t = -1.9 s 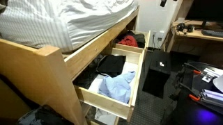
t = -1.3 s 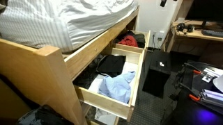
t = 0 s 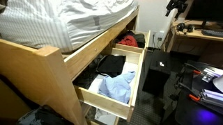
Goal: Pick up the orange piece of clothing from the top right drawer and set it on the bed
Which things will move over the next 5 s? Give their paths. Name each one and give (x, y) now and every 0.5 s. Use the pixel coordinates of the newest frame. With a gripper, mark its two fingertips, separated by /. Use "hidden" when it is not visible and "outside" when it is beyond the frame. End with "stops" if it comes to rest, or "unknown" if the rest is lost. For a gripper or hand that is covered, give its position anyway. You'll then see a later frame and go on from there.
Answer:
gripper: (175, 18)/(167, 16) (169, 23)/(165, 21) (165, 25)/(159, 26) (159, 23)/(152, 24) (154, 22)/(146, 22) (149, 26)/(141, 26) (143, 33)/(136, 33) (142, 38)/(135, 37) (141, 41)/(134, 40) (143, 45)/(136, 44) (140, 43)/(134, 41)

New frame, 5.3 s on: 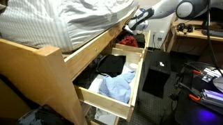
gripper: (129, 36)/(123, 32) (130, 38)/(123, 35) (130, 39)/(124, 36) (136, 42)/(129, 40) (136, 45)/(129, 43) (135, 46)/(130, 44) (134, 43)/(132, 42) (133, 26)/(132, 25) (134, 33)/(129, 31) (135, 39)/(128, 37) (136, 42)/(130, 41)

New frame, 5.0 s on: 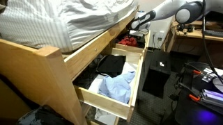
orange-red garment: (128, 42) (128, 42) (128, 42) (128, 42) (128, 42) (128, 37) (128, 31) (130, 20) (134, 9) (130, 3) (118, 4)
gripper: (136, 42)/(130, 41) (137, 44)/(130, 43) (136, 47)/(129, 45) (134, 46)/(130, 46) (131, 46)/(131, 46) (131, 35)/(131, 35) (134, 12)/(134, 12) outside outside outside outside

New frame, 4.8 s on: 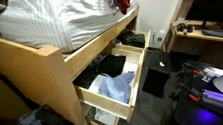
orange-red garment: (123, 2) (110, 6) (117, 8) (120, 8) (118, 12) (115, 16) (115, 17) stops

